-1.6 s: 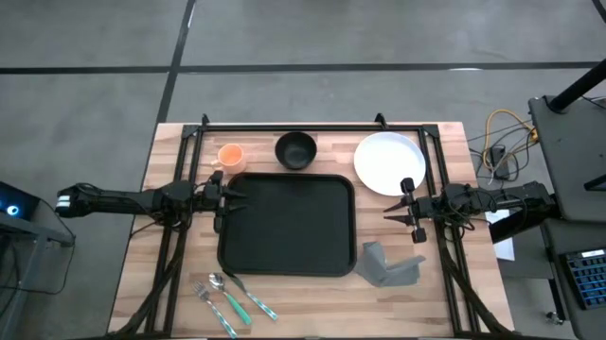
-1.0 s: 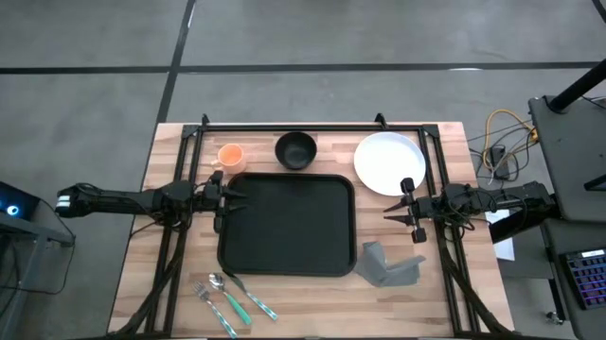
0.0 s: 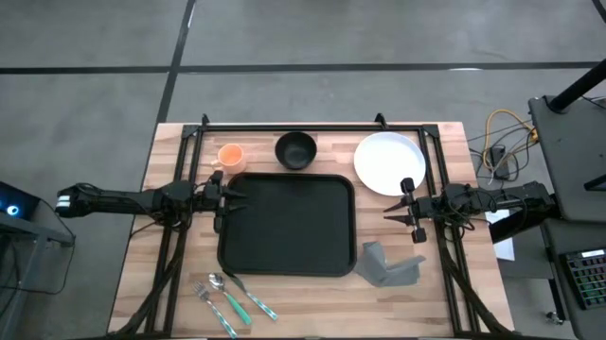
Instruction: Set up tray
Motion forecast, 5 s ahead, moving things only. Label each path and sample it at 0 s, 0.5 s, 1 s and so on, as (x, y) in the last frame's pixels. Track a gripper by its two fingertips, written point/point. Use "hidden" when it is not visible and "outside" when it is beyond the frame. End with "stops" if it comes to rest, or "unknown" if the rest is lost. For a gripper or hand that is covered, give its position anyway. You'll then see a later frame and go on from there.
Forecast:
robot's left gripper: (248, 198)/(248, 205) (248, 198)/(248, 205) (244, 185)/(245, 193) (238, 160)/(242, 166) (237, 150)/(242, 155) (229, 156)/(235, 159) (231, 156)/(237, 159) (233, 158)/(238, 162) (235, 161)/(240, 164) (238, 163)/(238, 163) (241, 161)/(241, 161)

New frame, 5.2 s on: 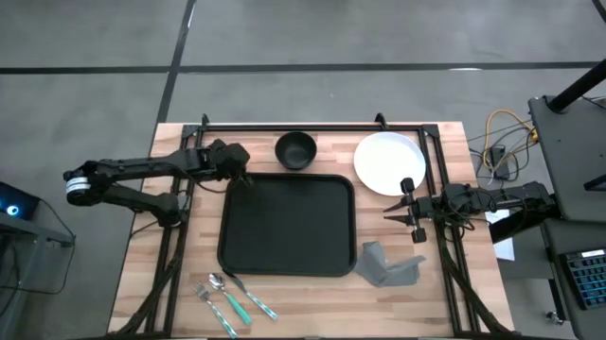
robot's left gripper: (245, 165)/(246, 165) (248, 181)/(248, 181) (246, 191)/(246, 191) (245, 188)/(245, 188) (245, 187)/(245, 187) (246, 184)/(247, 184) (246, 185)/(247, 185) (244, 185)/(246, 188) (247, 180)/(250, 186) (249, 178)/(252, 184) (260, 186)/(263, 192)

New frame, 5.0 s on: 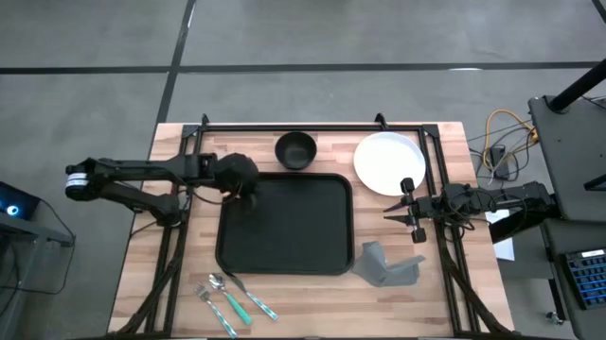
robot's left gripper: (259, 185)/(262, 191) (266, 200)/(267, 207) (262, 210)/(262, 218) (246, 210)/(244, 218) (226, 211)/(223, 220) (227, 212)/(224, 220) (234, 217)/(231, 225) (238, 215)/(235, 223) stops

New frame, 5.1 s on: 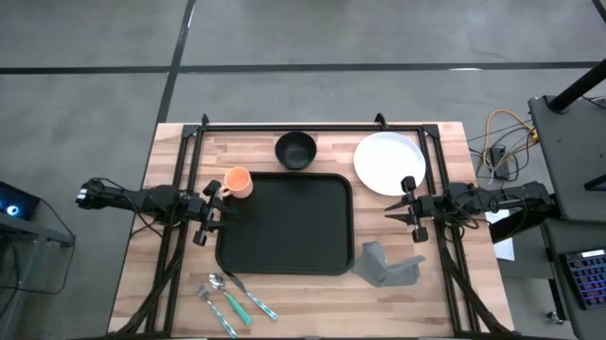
robot's right gripper: (385, 215)/(384, 211) (385, 214)/(384, 211) (409, 197)/(407, 192) (414, 177)/(415, 172) (383, 168)/(384, 164) (373, 174)/(376, 167) (371, 183)/(377, 170) (370, 187)/(375, 175) (366, 193)/(371, 183) (363, 192)/(367, 183) (368, 185)/(368, 185)

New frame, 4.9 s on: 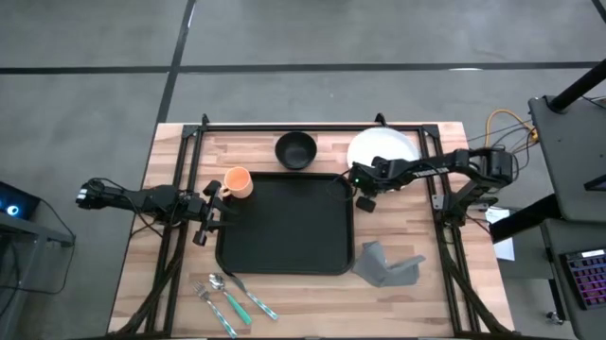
white plate: (383, 159) (390, 144) (374, 145) (349, 169) (325, 192) (302, 209) (285, 218) (274, 225) (264, 231) stops
robot's right gripper: (365, 187)/(366, 186) (372, 172)/(372, 172) (365, 177)/(365, 177) (358, 200)/(358, 200) (345, 220)/(345, 220) (328, 231)/(328, 231) (313, 235)/(313, 235) (308, 240)/(308, 240) (295, 245)/(295, 245) stops

